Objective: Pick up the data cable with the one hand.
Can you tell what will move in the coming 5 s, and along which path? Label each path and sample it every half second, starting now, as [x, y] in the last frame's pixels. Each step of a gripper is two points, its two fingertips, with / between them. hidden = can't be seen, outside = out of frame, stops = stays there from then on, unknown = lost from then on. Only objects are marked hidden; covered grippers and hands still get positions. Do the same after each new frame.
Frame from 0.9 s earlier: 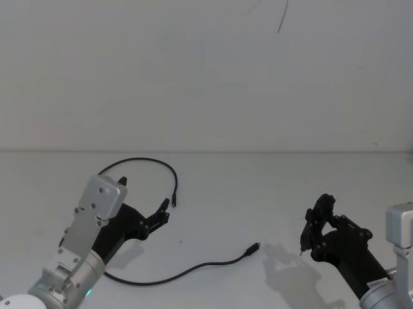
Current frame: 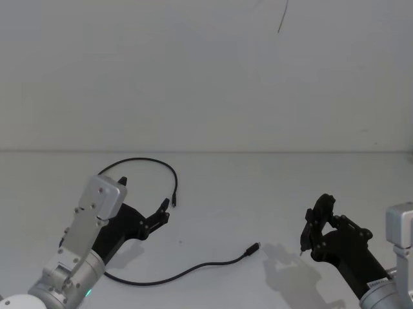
robot's left gripper: [128, 177]/[168, 200] [130, 178]/[169, 200] [151, 187]/[186, 214] [172, 201]/[200, 233] [179, 222]/[199, 256] [173, 229]/[192, 261] [171, 236]/[190, 267] [179, 236]/[198, 267] [186, 233]/[205, 266] [191, 236]/[210, 269] [191, 239]/[210, 273]

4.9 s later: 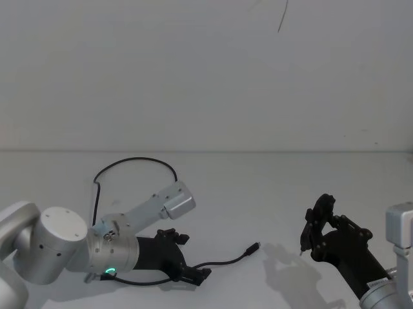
black data cable: [161, 223] [161, 223] [160, 221] [159, 219] [160, 215] [164, 209] [166, 206] stops
black tester pen: [316, 222] [316, 222] [314, 216] [312, 210] [308, 200] [301, 173] [301, 160] [303, 158] [304, 162] stops
robot's left gripper: [191, 239]/[210, 272] [193, 243]/[209, 271] [197, 250]/[204, 263] [198, 255]/[200, 258] [203, 245]/[204, 247] [206, 228]/[207, 231] [207, 223]/[208, 226] stops
robot's right gripper: [311, 214]/[323, 211] [311, 214]/[323, 211] [311, 214]/[323, 211] [311, 214]/[323, 211] [302, 190]/[314, 187] [294, 164]/[306, 161] [296, 151]/[308, 148] [299, 149]/[310, 146] [299, 153]/[310, 151] stops

